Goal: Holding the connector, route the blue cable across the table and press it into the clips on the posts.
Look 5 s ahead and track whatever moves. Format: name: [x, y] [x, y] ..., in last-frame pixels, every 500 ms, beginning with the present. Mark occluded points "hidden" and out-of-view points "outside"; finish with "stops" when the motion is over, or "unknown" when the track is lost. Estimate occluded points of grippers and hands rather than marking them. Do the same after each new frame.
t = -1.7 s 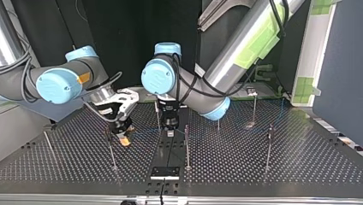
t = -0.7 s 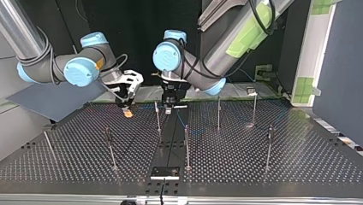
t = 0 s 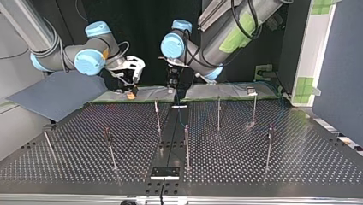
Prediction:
blue cable: [214, 104] [214, 105] [214, 106] [214, 107] [213, 110] [212, 110] [212, 110] [211, 109] [209, 109] stops
robot's left gripper: [170, 92] [166, 95] [166, 101] [169, 107] [174, 119] [173, 123] [173, 118] [172, 111] [160, 102] [151, 86] [145, 81]
robot's right gripper: [133, 92] [136, 90] [136, 94] [133, 100] [129, 105] [126, 108] [126, 108] [126, 108] [124, 108] [115, 111] [114, 112]

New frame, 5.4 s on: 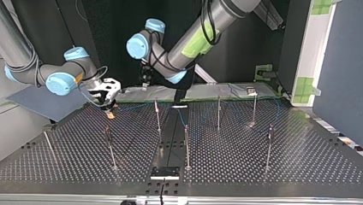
blue cable: [206, 110] [206, 110] [206, 110] [206, 110] [206, 110] [206, 110] [206, 110] [204, 111] [203, 113] [200, 114] [196, 114]
robot's left gripper: [145, 86] [138, 98] [142, 99] [138, 97] [138, 105] [143, 104] [138, 108] [139, 109] [137, 114] [127, 119] [121, 119]
robot's right gripper: [114, 112] [114, 112] [114, 111] [114, 111] [114, 111] [115, 112] [115, 112] [115, 112] [107, 120] [91, 128] [88, 130]

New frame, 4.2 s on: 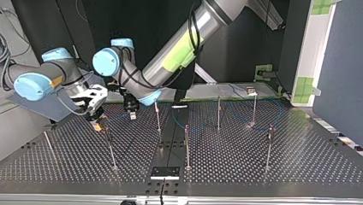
blue cable: [202, 113] [198, 114] [195, 114] [191, 115] [190, 117] [189, 118] [189, 118] [189, 117] [187, 116] stops
robot's left gripper: [133, 118] [124, 119] [120, 119] [119, 125] [128, 141] [130, 143] [129, 141] [130, 137] [112, 128] [126, 128] [142, 124]
robot's right gripper: [102, 123] [89, 129] [87, 131] [87, 131] [85, 133] [84, 134] [83, 134] [84, 134] stops

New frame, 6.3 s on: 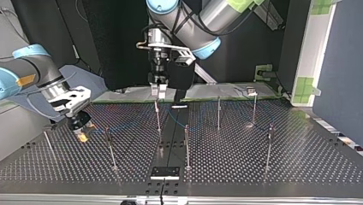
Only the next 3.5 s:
robot's left gripper: [158, 95] [167, 84] [175, 74] [184, 63] [193, 52] [199, 44] stops

